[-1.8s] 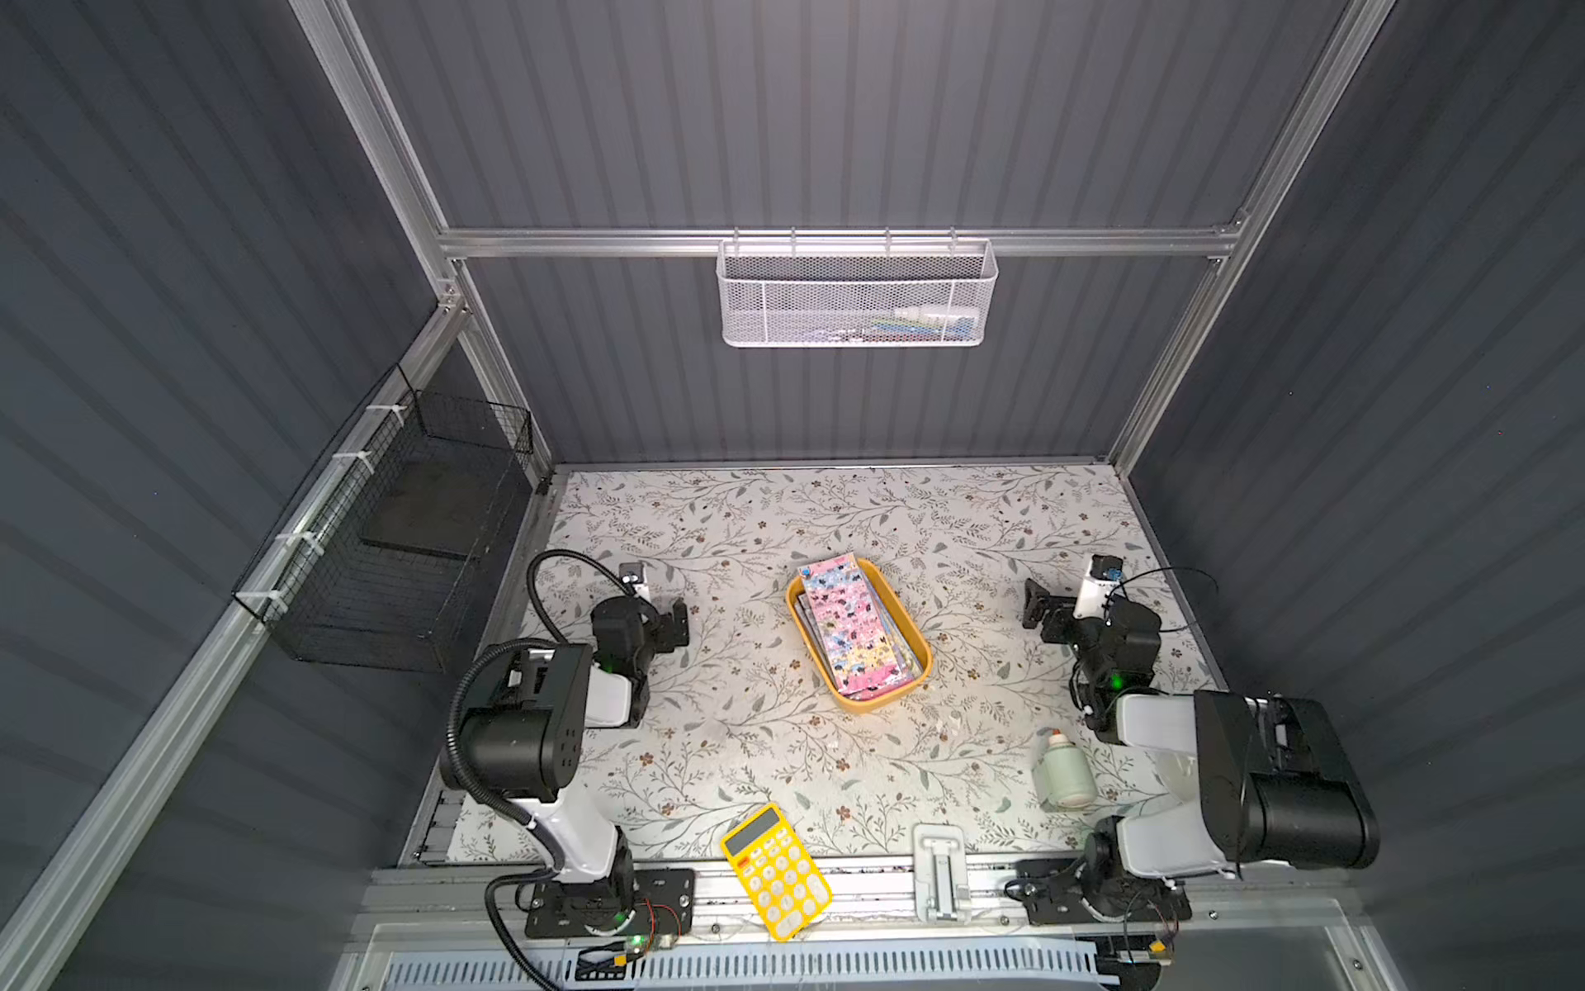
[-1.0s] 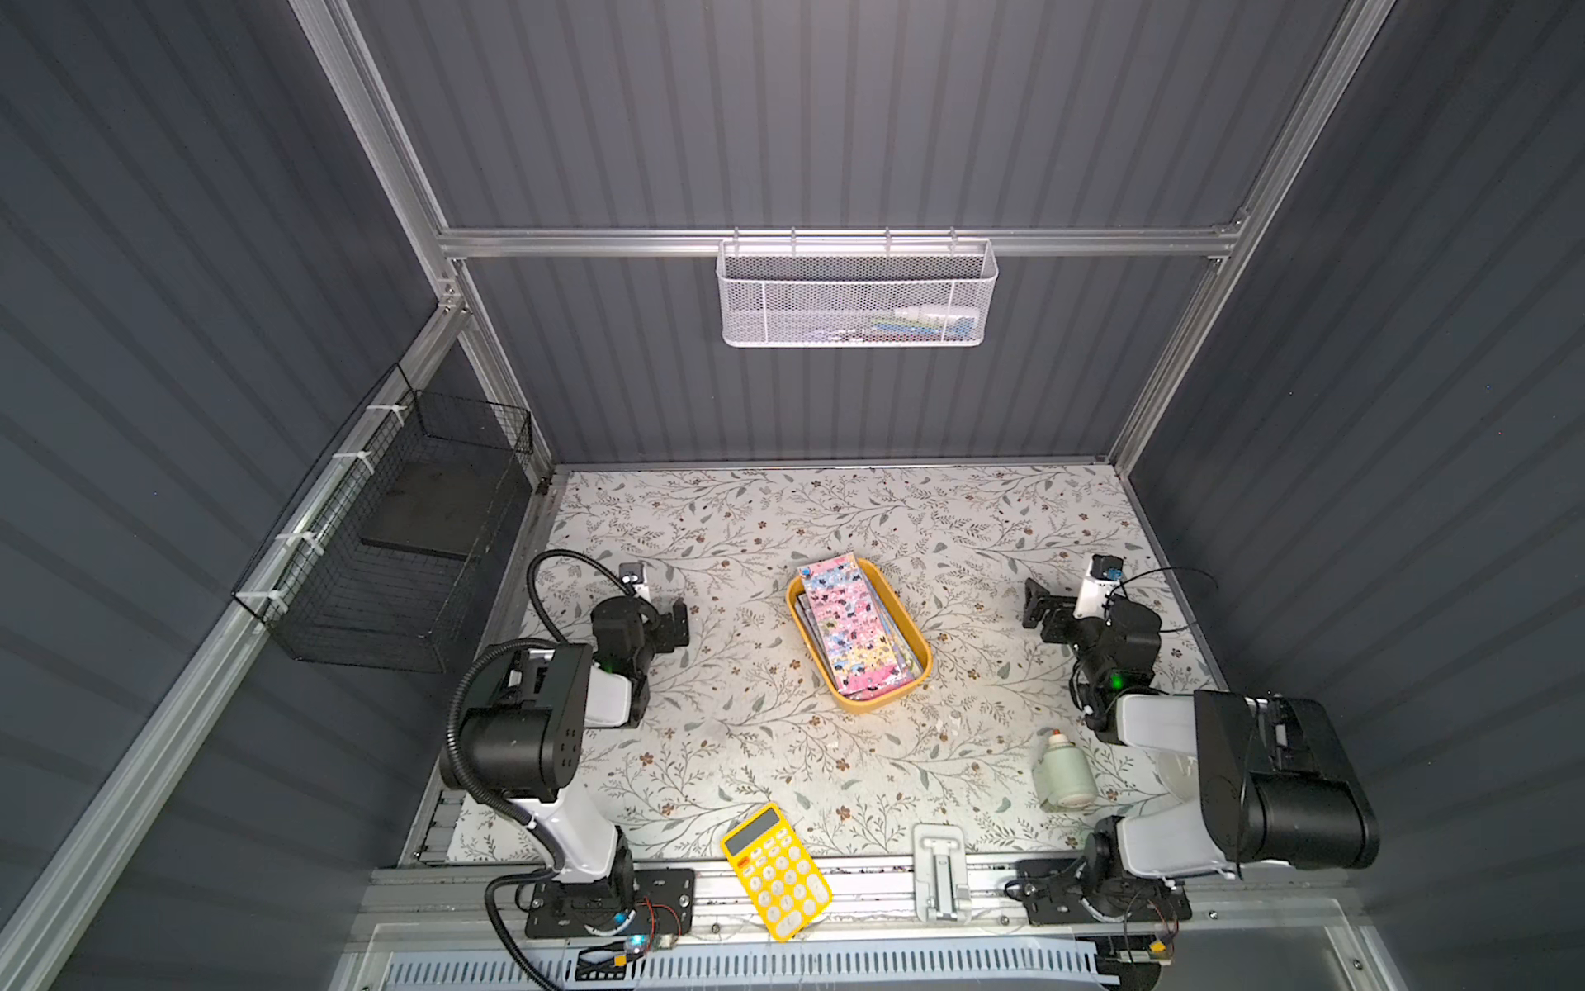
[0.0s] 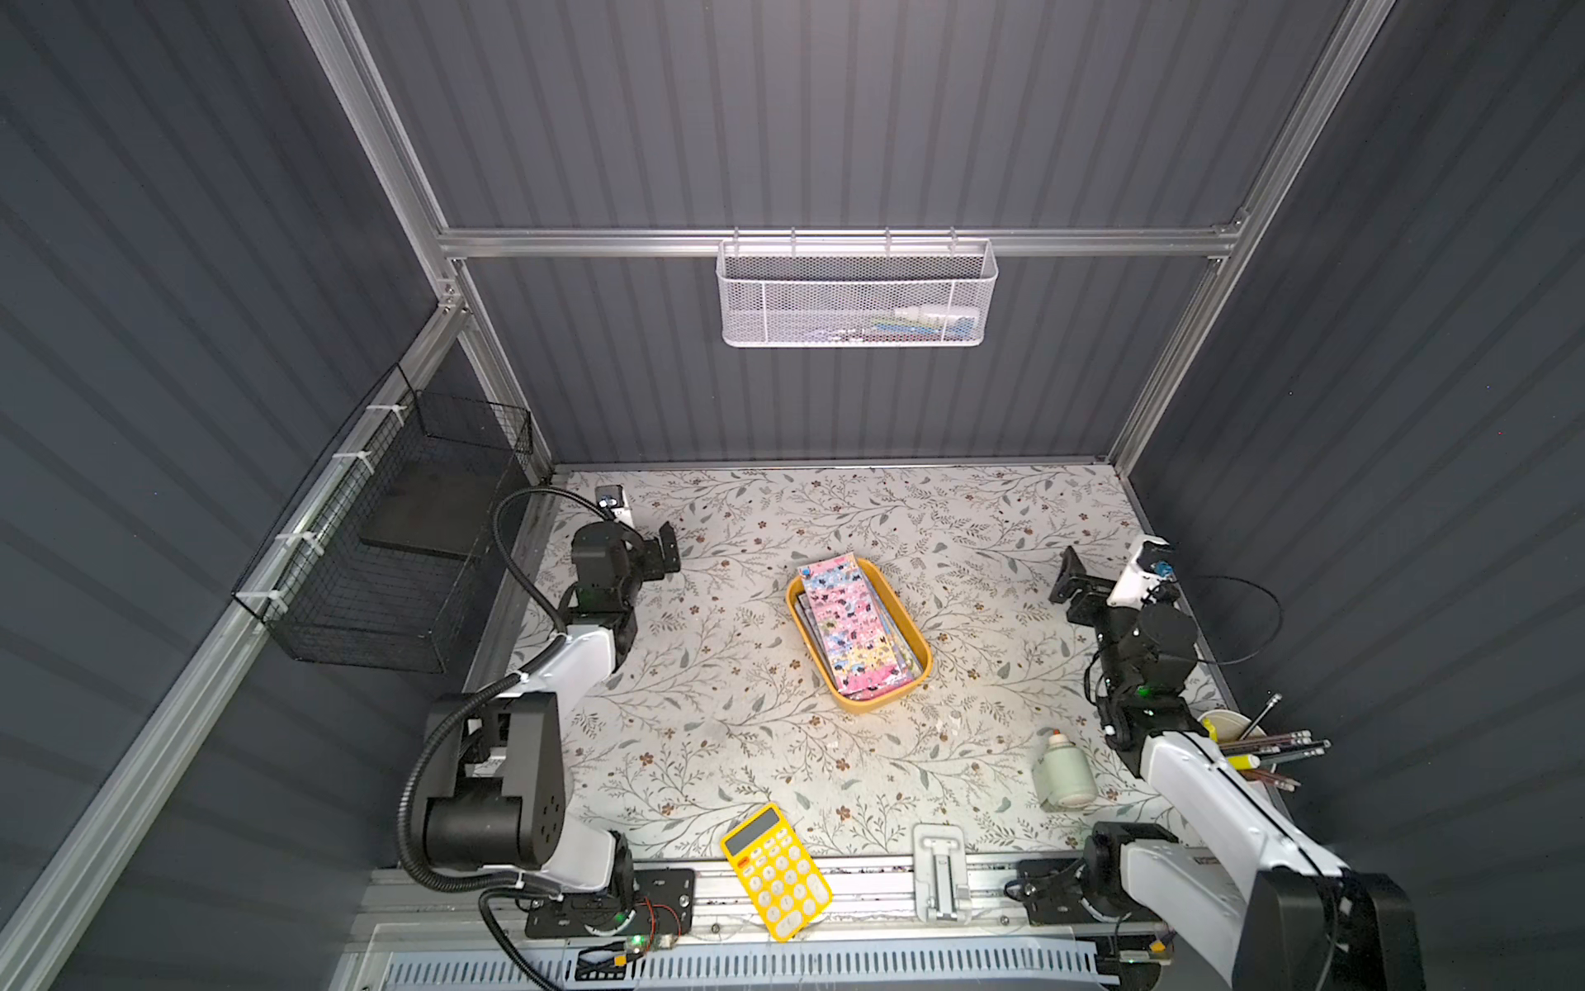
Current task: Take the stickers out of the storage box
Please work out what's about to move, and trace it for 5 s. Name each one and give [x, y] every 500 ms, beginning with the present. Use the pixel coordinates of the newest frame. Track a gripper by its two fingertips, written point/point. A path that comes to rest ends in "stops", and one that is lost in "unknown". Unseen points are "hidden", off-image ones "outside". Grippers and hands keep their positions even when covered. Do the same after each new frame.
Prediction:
yellow storage box: [859, 632] [859, 632] [859, 632] [859, 632] [859, 632] [871, 632] [881, 633] [889, 634] stops
pink sticker sheet: [849, 622] [849, 622] [849, 622] [849, 622] [849, 622] [865, 620] [879, 621] [892, 623] stops
robot's left gripper: [607, 533]/[666, 527] [562, 509]/[618, 475] [610, 535]/[662, 504] [706, 597]/[756, 577] [772, 631]/[808, 621] [806, 619]/[831, 612] [844, 581]/[867, 576] [843, 572]/[881, 566] [810, 550]/[861, 541] [804, 552]/[847, 545] [802, 559]/[850, 551]
robot's right gripper: [1070, 550]/[1136, 562] [1058, 510]/[1126, 525] [986, 544]/[1008, 549] [913, 593]/[937, 596] [904, 598]/[921, 600] [901, 595]/[919, 598] [949, 571]/[968, 578] [965, 573]/[986, 581] [936, 582]/[965, 585] [942, 583]/[965, 585] [949, 598]/[967, 601]

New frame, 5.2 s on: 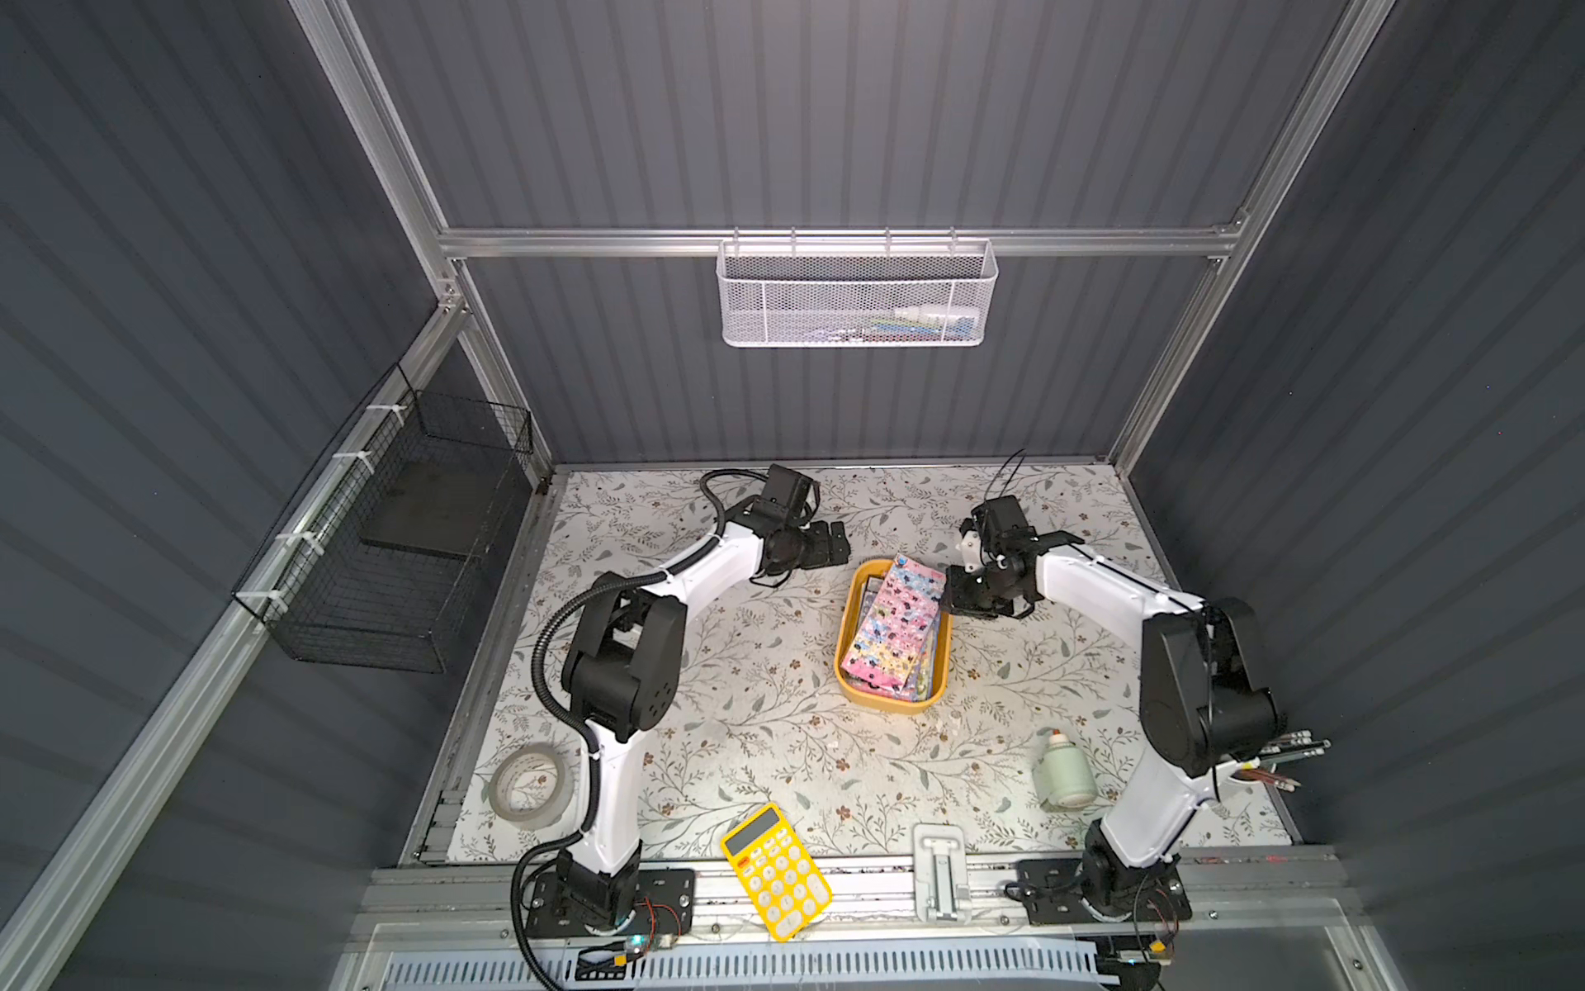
pink sticker sheet: [894, 622] [879, 612] [877, 611] [872, 609] [872, 609] [877, 607] [862, 609] [857, 600] [861, 582] stops
robot's left gripper: [797, 557]/[845, 548] [768, 553]/[816, 541] [804, 574]/[840, 568] [821, 585]/[856, 580] [826, 581]/[859, 575] [829, 576]/[857, 571] [826, 577]/[860, 571] [814, 575]/[863, 567] [799, 530]/[844, 517] [831, 540]/[846, 534] [840, 539]/[840, 538]
robot's right gripper: [940, 605]/[954, 606] [886, 550]/[903, 549] [907, 595]/[925, 595] [881, 612]/[895, 612] [868, 605]/[882, 607] [895, 601]/[911, 603] [879, 615]/[883, 616] [876, 606]/[876, 606] [887, 581]/[887, 581] stops

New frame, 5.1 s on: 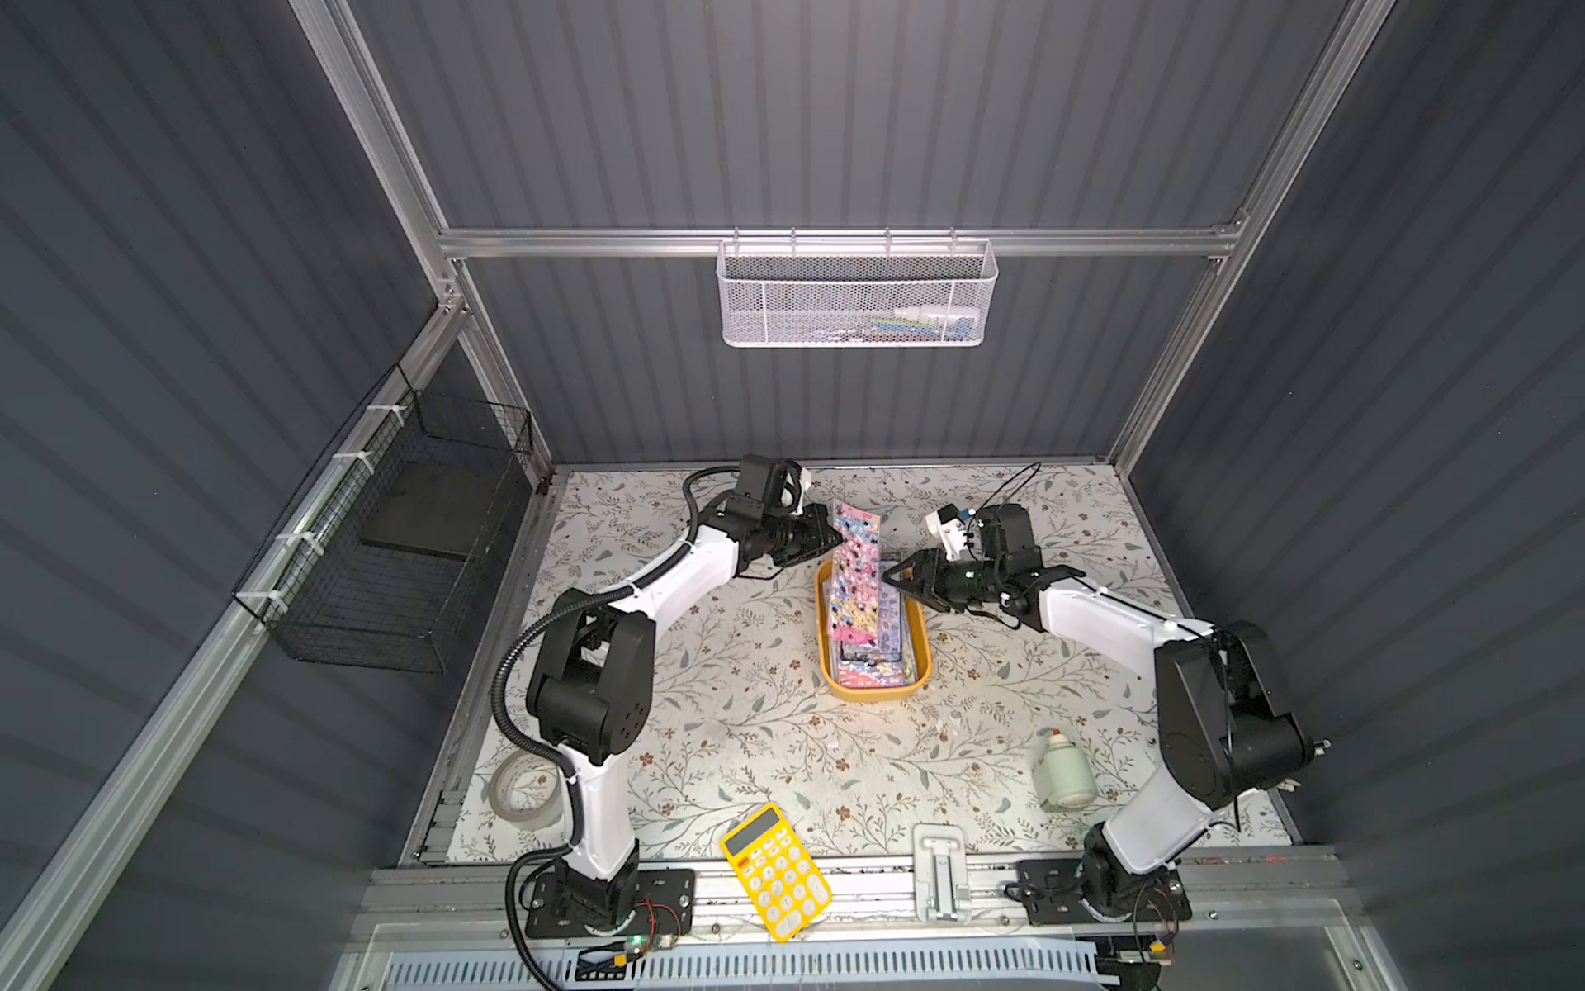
pink sticker sheet: [857, 580] [863, 546] [869, 513] [874, 511] [880, 509] [885, 499] [887, 490] [842, 492] [768, 498] [731, 510] [693, 523]
robot's left gripper: [840, 538]/[840, 538] [842, 519]/[842, 519] [849, 476]/[849, 476] [865, 474]/[865, 474] [868, 470]/[868, 470] [848, 501]/[872, 497] [859, 515]/[859, 515] [851, 503]/[851, 503] [756, 515]/[756, 515] [713, 523]/[714, 523] [670, 538]/[670, 538]
robot's right gripper: [885, 577]/[897, 585] [915, 558]/[939, 566] [920, 532]/[936, 536] [909, 518]/[919, 522] [909, 513]/[909, 513] [910, 501]/[910, 501] [911, 497]/[912, 498] [918, 503]/[944, 513] [961, 496]/[1015, 497] stops

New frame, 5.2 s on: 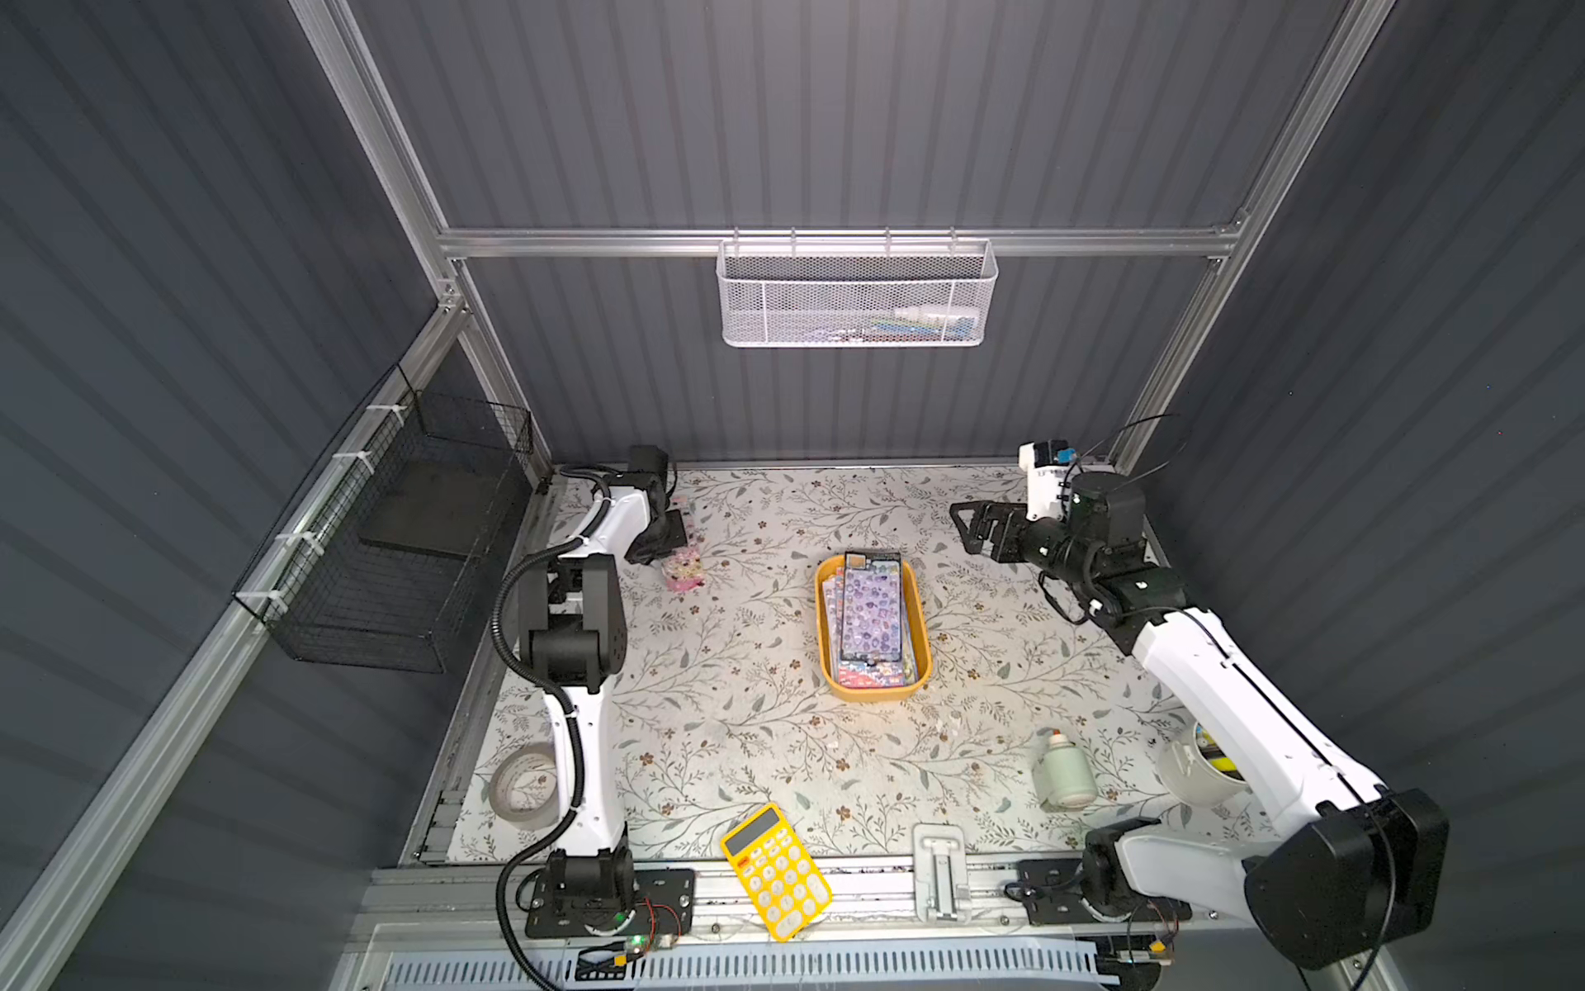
pink sticker sheet: [679, 528] [679, 529] [680, 529] [681, 531] [680, 533] [673, 532] [655, 531] [643, 531] stops
robot's left gripper: [663, 553]/[663, 553] [660, 557]/[660, 557] [646, 552]/[663, 549] [653, 533]/[685, 529] [703, 534]/[716, 531] [691, 547]/[698, 544] [669, 553]/[685, 547] [720, 535]/[743, 529] [716, 509]/[738, 505] [700, 510]/[733, 507] [673, 520]/[722, 514]
robot's right gripper: [953, 508]/[1005, 508] [943, 515]/[991, 517] [942, 516]/[990, 518] [944, 514]/[992, 518] [953, 517]/[1003, 522] [948, 523]/[973, 527] [944, 529]/[969, 530] [911, 587]/[934, 585] [905, 596]/[915, 595] [899, 603]/[912, 603] [894, 604]/[908, 605]

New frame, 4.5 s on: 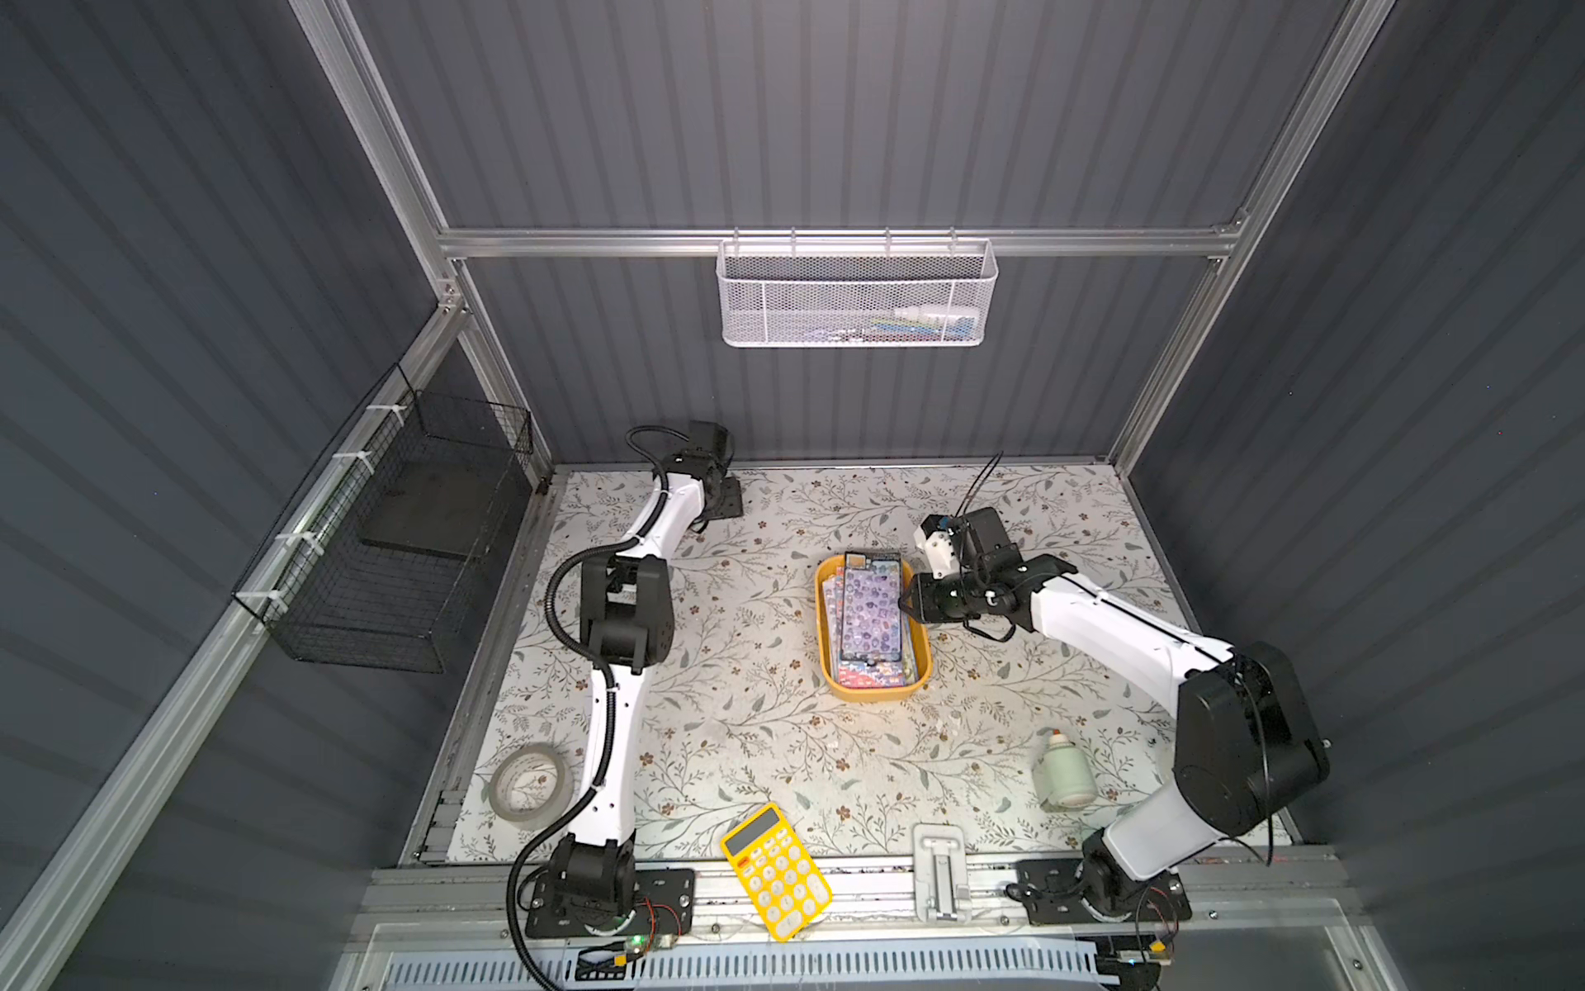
robot's left gripper: [700, 510]/[733, 507] [673, 520]/[722, 514] [660, 517]/[702, 507] [653, 514]/[683, 506] [630, 524]/[630, 524] [629, 553]/[629, 553] [642, 557]/[642, 557] [655, 557]/[656, 557] [669, 543]/[684, 535] [679, 553]/[681, 552] [668, 557]/[669, 557]

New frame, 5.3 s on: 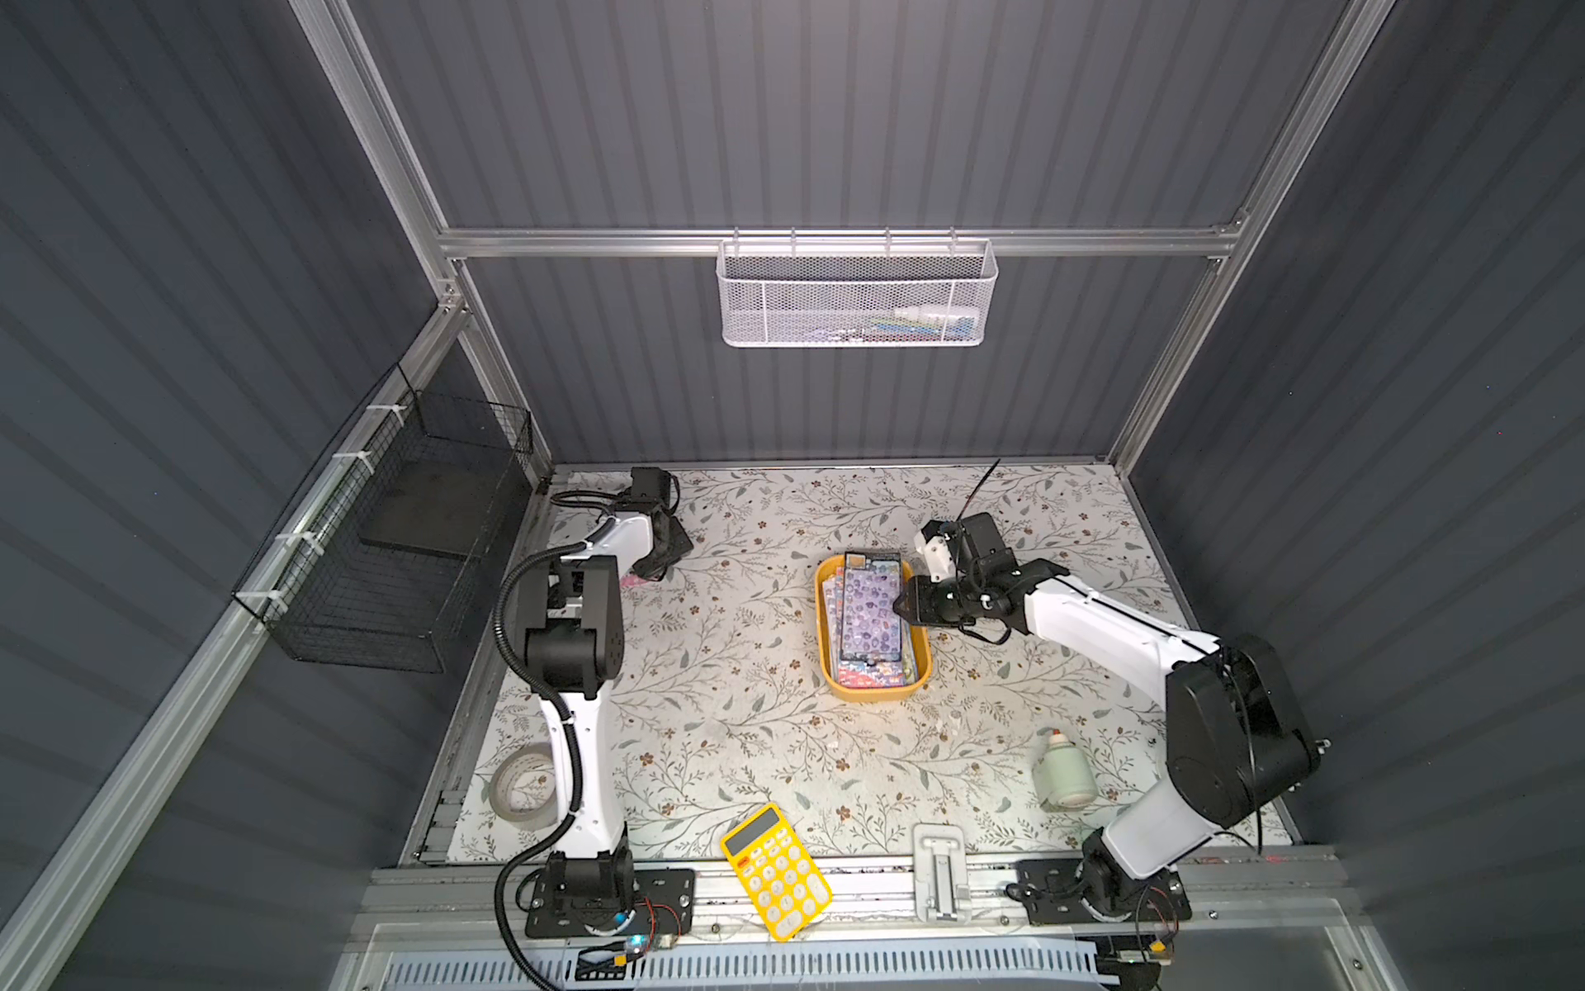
purple sticker sheet: [869, 607] [869, 607] [869, 607] [869, 607] [869, 607] [869, 607] [877, 606] [874, 587] [862, 523] [852, 510] [857, 500]
robot's left gripper: [666, 558]/[667, 557] [669, 551]/[677, 547] [733, 531]/[768, 524] [814, 554]/[837, 553] [835, 569]/[858, 568] [842, 572]/[864, 571] [863, 568]/[865, 568] [866, 547]/[866, 547] [848, 471]/[848, 471] [836, 466]/[836, 466] [841, 452]/[841, 452]
robot's right gripper: [895, 607]/[911, 608] [898, 610]/[915, 611] [905, 618]/[926, 622] [905, 613]/[916, 617] [898, 598]/[909, 602] [893, 602]/[905, 606] [893, 602]/[905, 606] [902, 573]/[922, 577] [923, 533]/[962, 538] [904, 532]/[926, 534] [873, 508]/[881, 511]

